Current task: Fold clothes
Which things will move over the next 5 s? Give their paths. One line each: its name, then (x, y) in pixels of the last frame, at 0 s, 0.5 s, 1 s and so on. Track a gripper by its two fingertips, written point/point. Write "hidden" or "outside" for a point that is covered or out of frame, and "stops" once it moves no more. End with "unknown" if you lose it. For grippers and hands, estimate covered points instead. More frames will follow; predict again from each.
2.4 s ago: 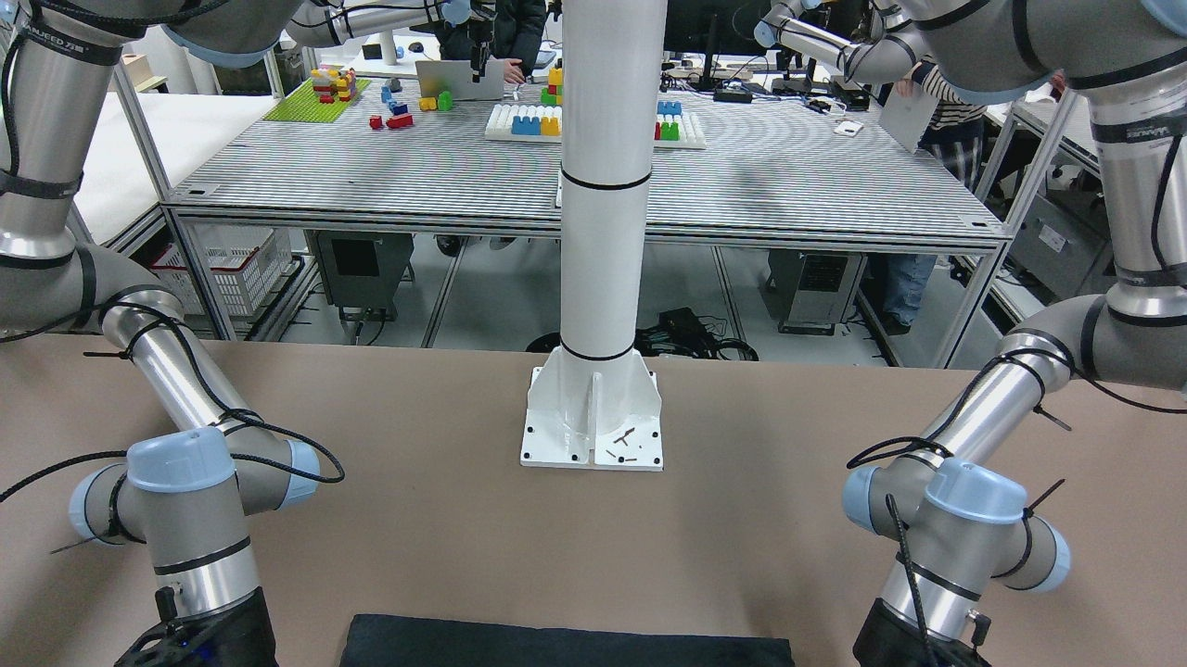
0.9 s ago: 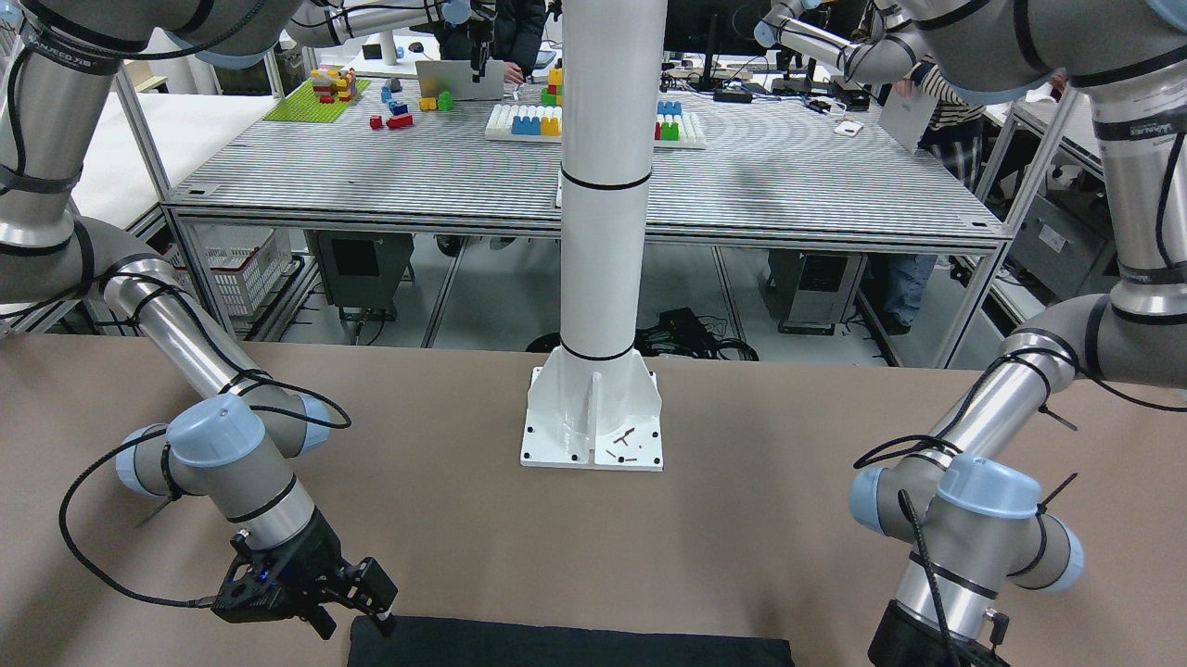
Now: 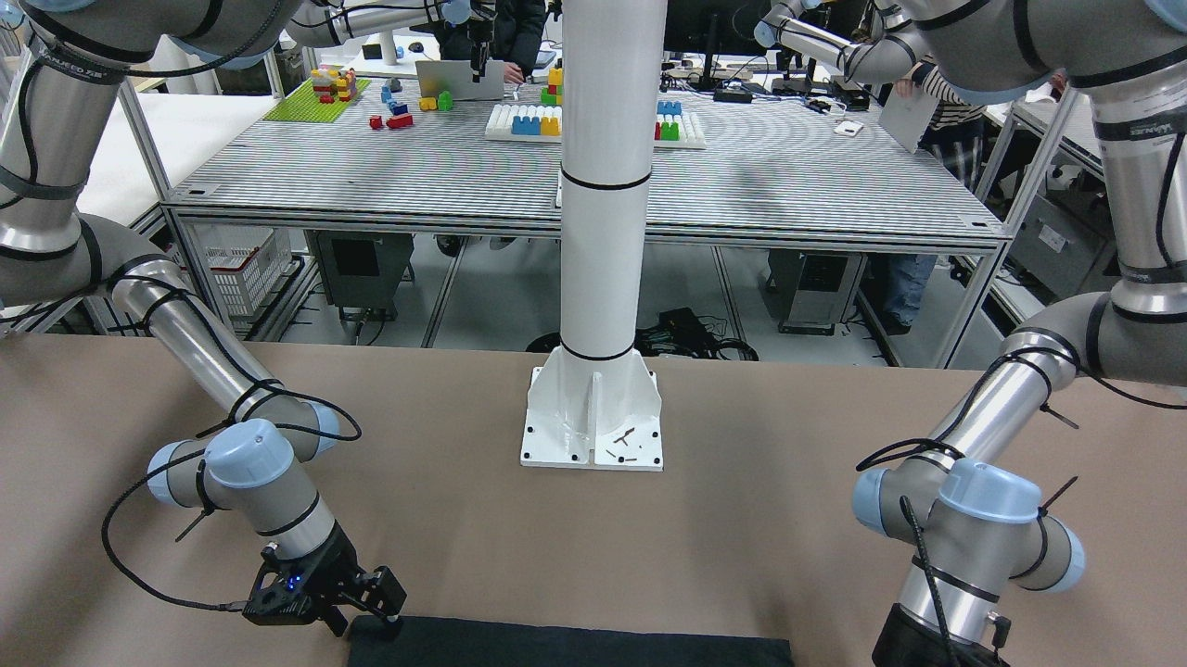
black folded garment: (566, 647) (567, 647) (558, 633) (541, 608) (540, 596) (545, 589) (550, 583) stops
left gripper: (339, 636)/(391, 630) (371, 629)/(389, 626) (420, 584)/(424, 582) (482, 511)/(486, 509) (495, 496)/(511, 490) (483, 508)/(517, 496) (471, 520)/(524, 503) (451, 542)/(508, 524) (428, 565)/(488, 548) stops

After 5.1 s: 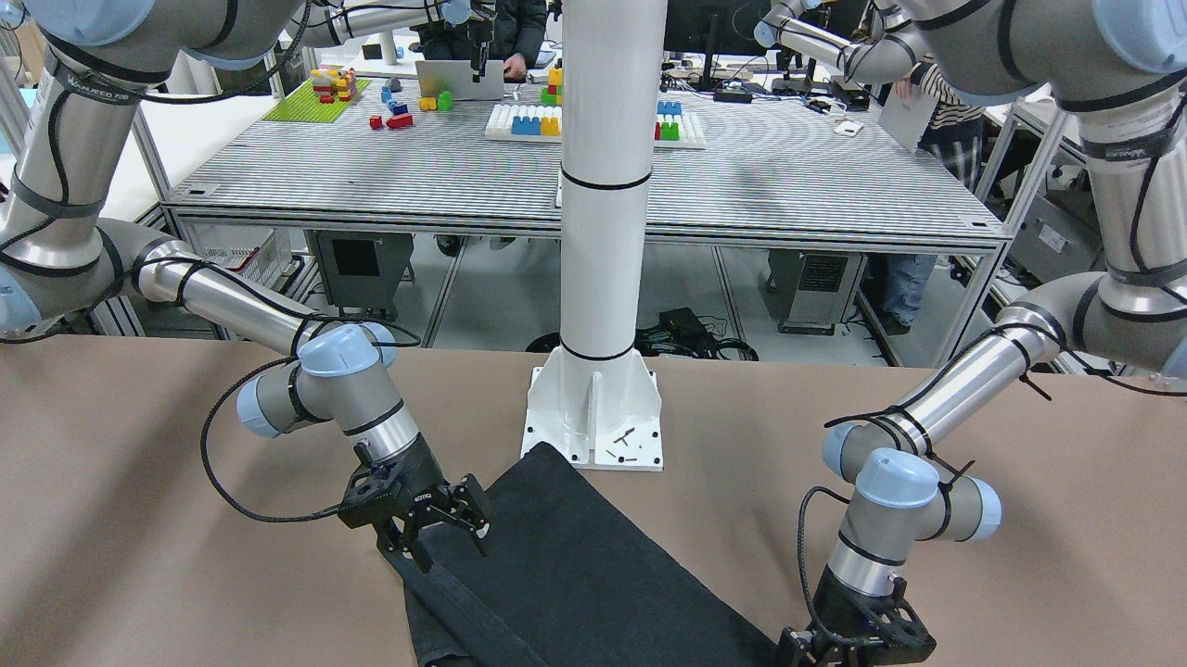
black folded garment: (551, 582) (554, 583) (558, 584) (561, 589) (564, 596) (567, 601) (570, 603) stops
left gripper: (427, 572)/(488, 554) (427, 573)/(487, 557) (427, 574)/(486, 559) (424, 576)/(483, 561) (420, 578)/(481, 563) (420, 579)/(481, 565) (429, 577)/(490, 563) (438, 575)/(500, 561) (446, 568)/(508, 555) (449, 548)/(506, 533) (449, 545)/(494, 534)

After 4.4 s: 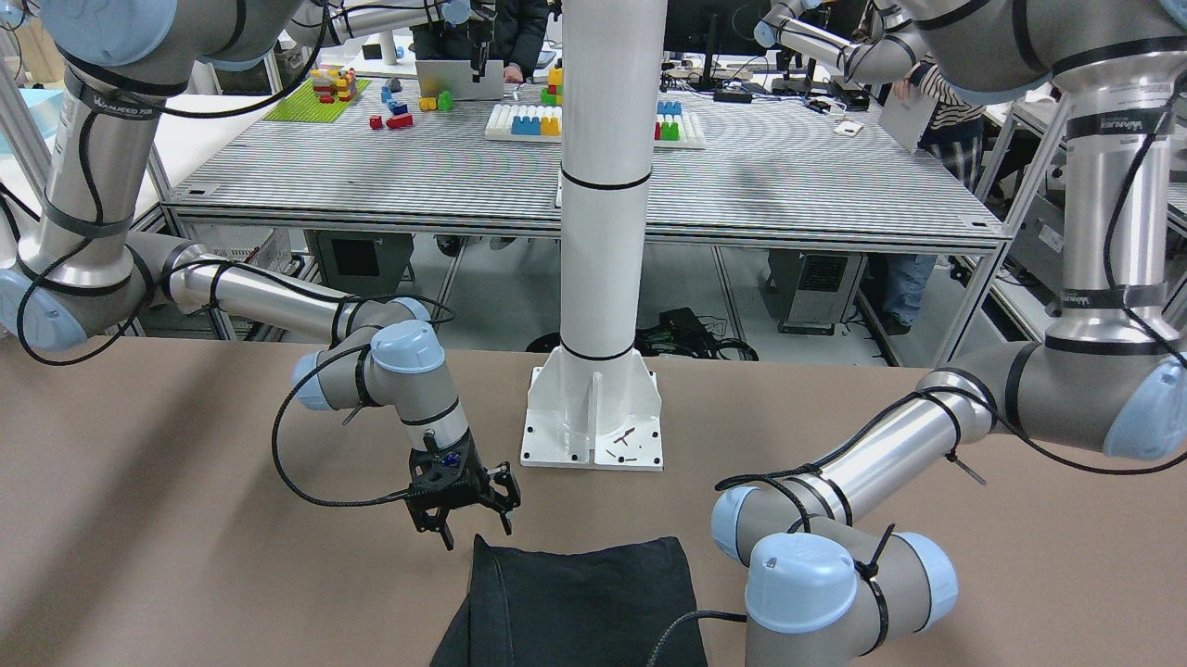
black folded garment: (577, 608) (577, 608) (577, 608) (577, 608) (571, 606) (559, 601) (546, 596) (539, 592) stops
left gripper: (451, 548)/(508, 534) (446, 545)/(497, 532) (459, 546)/(486, 541) (473, 542)/(485, 540) (473, 534)/(476, 534) (455, 522)/(458, 521) (436, 510)/(440, 508) (421, 508)/(432, 506) (410, 525)/(441, 522) (399, 542)/(450, 538) (393, 550)/(454, 547)

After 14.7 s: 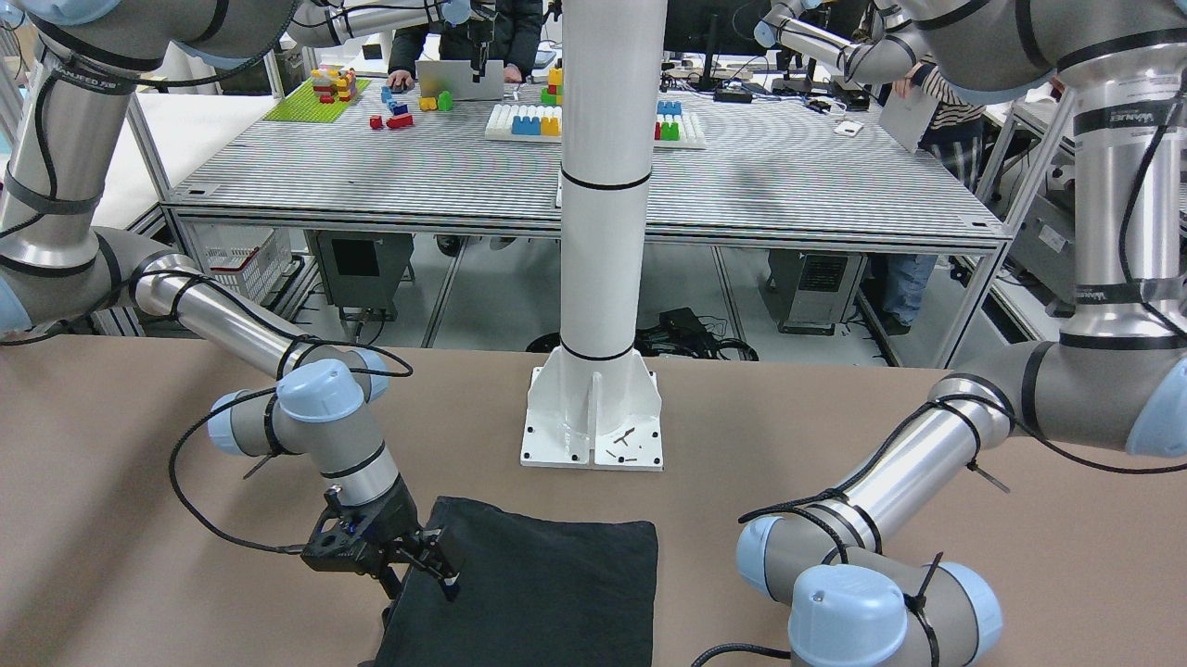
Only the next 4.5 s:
left gripper: (399, 604)/(452, 600) (407, 601)/(460, 599) (414, 596)/(468, 595) (418, 566)/(470, 565) (423, 542)/(473, 540) (435, 536)/(484, 536) (447, 530)/(494, 531) (473, 528)/(504, 529) (507, 525)/(512, 525) (512, 514)/(518, 514)

